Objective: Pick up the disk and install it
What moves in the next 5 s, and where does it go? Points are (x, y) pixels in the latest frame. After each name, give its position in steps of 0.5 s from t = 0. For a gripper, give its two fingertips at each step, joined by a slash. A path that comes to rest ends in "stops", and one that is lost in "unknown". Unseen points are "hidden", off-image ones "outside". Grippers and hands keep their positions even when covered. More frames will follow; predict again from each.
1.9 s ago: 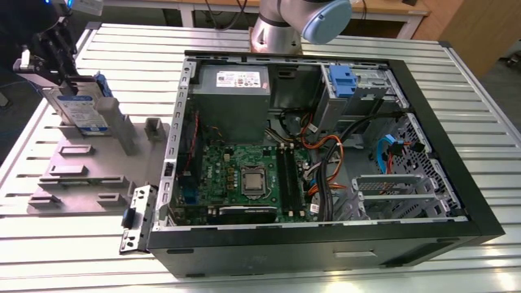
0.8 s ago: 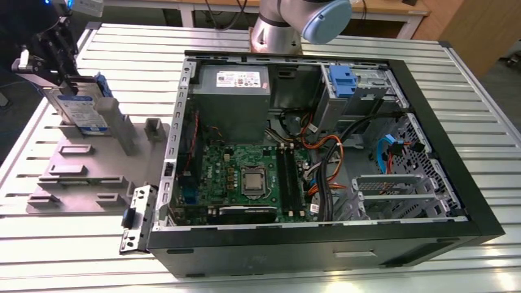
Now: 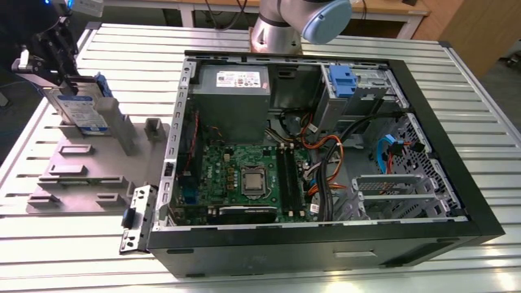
hard disk in blue caddy: (82, 106) (82, 105) (81, 104) (81, 104) (81, 103) (80, 101) (77, 96) (73, 88) (68, 80) (63, 71) (59, 64)
gripper: (80, 91)/(75, 101) (79, 89)/(74, 99) (79, 88)/(74, 98) (79, 88)/(73, 98) (79, 88)/(73, 98) (77, 86)/(72, 96) (73, 79)/(68, 89) (69, 71)/(63, 81) (63, 61)/(57, 71) (57, 51)/(50, 61) (51, 41)/(44, 51)

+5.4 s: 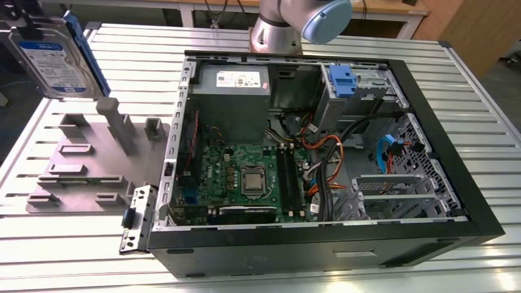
hard disk in blue caddy: (55, 59) (52, 53) (49, 47) (46, 42) (44, 37) (43, 36) (42, 35) (42, 34) (38, 28) (34, 20) (29, 11)
gripper: (49, 36)/(41, 47) (46, 32)/(39, 42) (41, 24)/(33, 34) (35, 13)/(27, 23) (33, 9)/(24, 19) (33, 9)/(24, 19) (33, 9)/(24, 19) (31, 6)/(22, 16) outside/(15, 4) outside outside

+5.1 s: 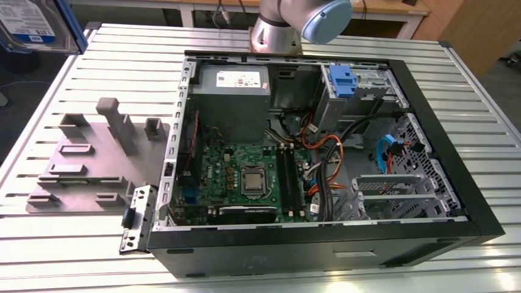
hard disk in blue caddy: (28, 10) (28, 9) (31, 8) (37, 8) (49, 9) (61, 10) (73, 10) (86, 11) (99, 12) (111, 12) (122, 12)

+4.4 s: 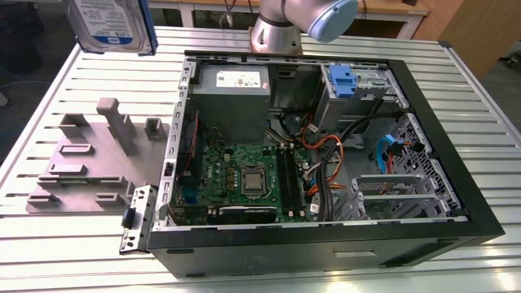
hard disk in blue caddy: (108, 12) (120, 12) (132, 13) (144, 13) (156, 14) (169, 14) (182, 14) (196, 14) (211, 15) (225, 15) (242, 16)

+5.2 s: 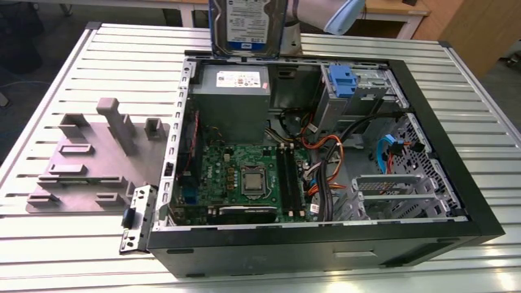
hard disk in blue caddy: (248, 16) (265, 17) (279, 17) (291, 18) (292, 18) (294, 20) (295, 22) (296, 25) stops

